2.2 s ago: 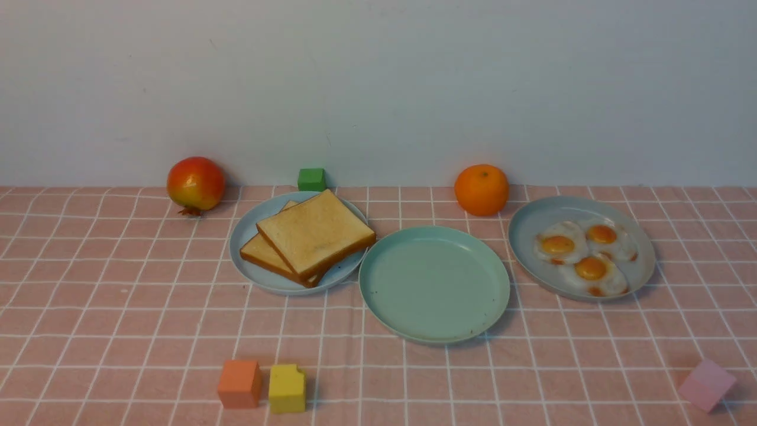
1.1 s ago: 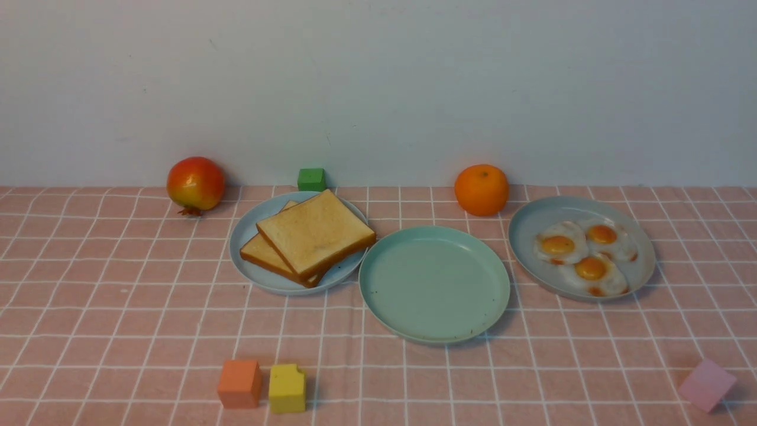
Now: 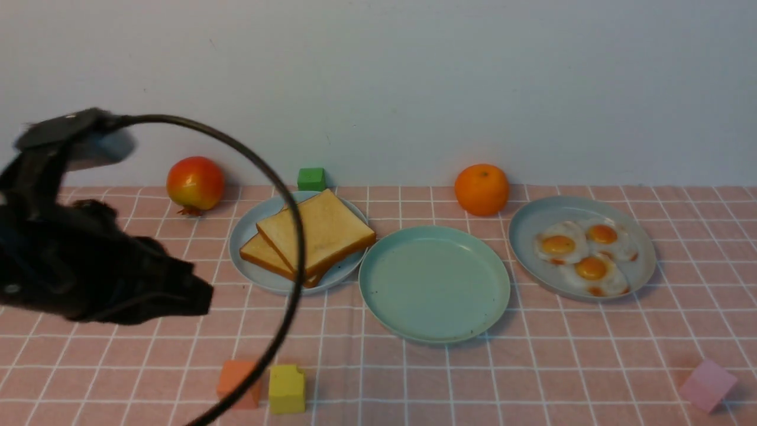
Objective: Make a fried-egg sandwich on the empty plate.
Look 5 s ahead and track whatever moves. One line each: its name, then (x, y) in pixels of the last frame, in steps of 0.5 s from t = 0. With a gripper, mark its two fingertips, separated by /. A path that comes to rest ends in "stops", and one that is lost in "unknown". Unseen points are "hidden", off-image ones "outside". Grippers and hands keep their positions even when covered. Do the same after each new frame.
toast slice: (316, 233) (316, 233) (316, 233) (316, 233) (315, 233) (315, 232) (314, 226) (392, 233) (442, 254) (437, 278) (435, 288)
robot's left gripper: (204, 303)/(205, 303) (312, 286)/(314, 287) (308, 290)/(309, 291) (318, 258)/(319, 258) (306, 243)/(326, 261) (310, 256)/(326, 272) (315, 262)/(317, 263) (331, 200)/(333, 201) (426, 298)/(427, 300) (417, 297)/(422, 315) (433, 172)/(467, 197)

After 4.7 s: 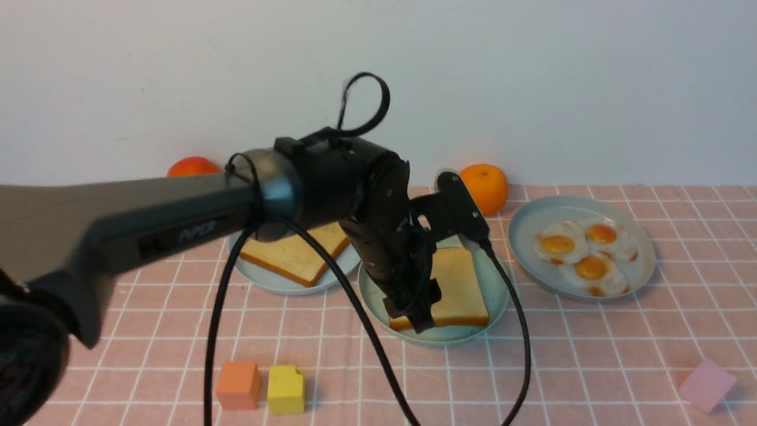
robot's left gripper: (409, 276)/(425, 313) (376, 138)/(378, 139) (162, 373)/(163, 375) (134, 374)/(135, 376) (134, 374)/(135, 376) (132, 371)/(133, 373) (128, 363)/(129, 365) (128, 361)/(129, 363) (128, 361)/(129, 363) (126, 367)/(127, 368) (122, 381)/(123, 383)
robot's right gripper: outside (709, 283)/(719, 277) (584, 261)/(597, 244) (554, 274)/(569, 248) (549, 269)/(561, 246) (541, 257)/(557, 225) (539, 258)/(552, 223) (549, 251)/(551, 244) (552, 227)/(554, 221) (520, 209)/(524, 203) (420, 280)/(423, 273)

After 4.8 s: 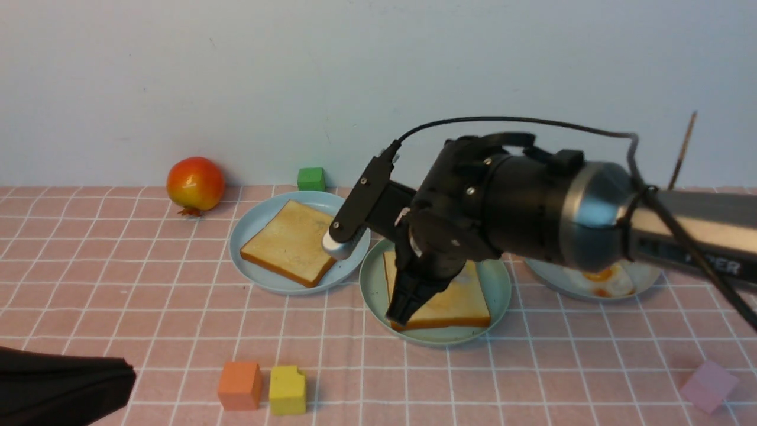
toast slice: (299, 243) (299, 243) (299, 243) (299, 243) (299, 243) (299, 243) (299, 243) (298, 244) (299, 243) (307, 193) (379, 229)
robot's left gripper: (122, 381)/(123, 383) (122, 381)/(123, 383) (126, 387)/(127, 389) (129, 392)/(130, 394) (222, 381)/(223, 382) (320, 286)/(321, 286) (327, 241)/(330, 242) (314, 247)/(337, 258) (321, 256)/(331, 261) (328, 213)/(331, 214) (433, 254)/(434, 257)
robot's right gripper: (422, 268)/(425, 261) (420, 276)/(423, 270) (409, 268)/(412, 262) (408, 287)/(424, 256) (486, 243)/(500, 228) (718, 287)/(718, 286) (724, 309)/(725, 309) (754, 293)/(755, 291) (753, 294)/(755, 293) outside outside

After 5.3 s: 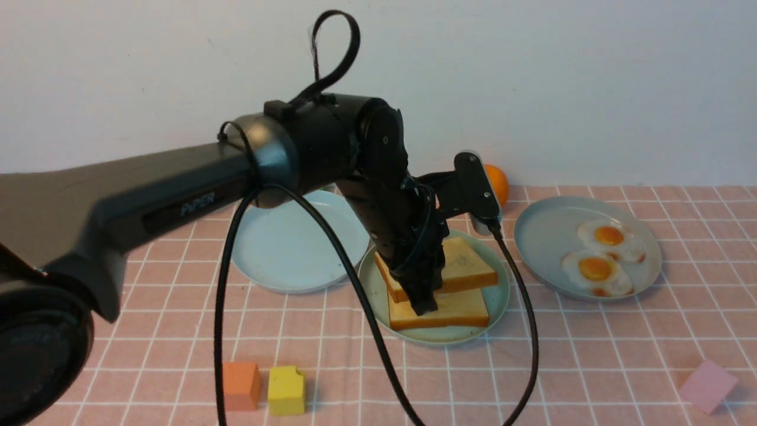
toast slice: (434, 263) (433, 269) (432, 275) stops
robot's left gripper: (436, 283)/(437, 285) (430, 298)/(430, 301) (429, 287)/(433, 309) (441, 197)/(444, 200) (248, 182)/(249, 184) (152, 355)/(153, 356) (157, 366)/(158, 367) (158, 369)/(159, 370) stops

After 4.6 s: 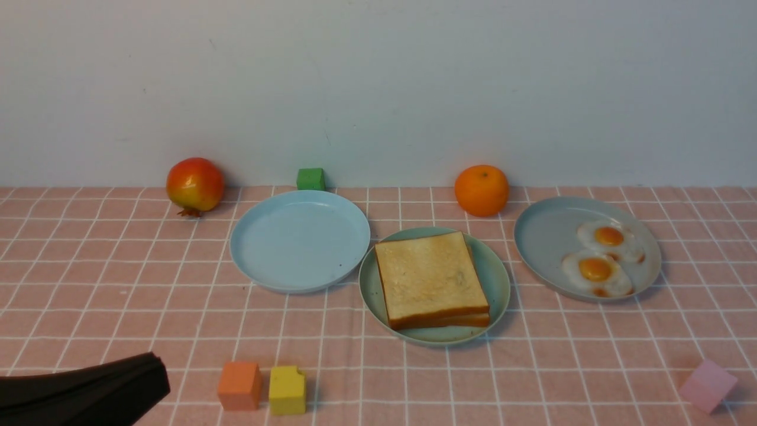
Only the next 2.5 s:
robot's left gripper: (161, 375)/(162, 376) (142, 345)/(143, 346) outside outside stops

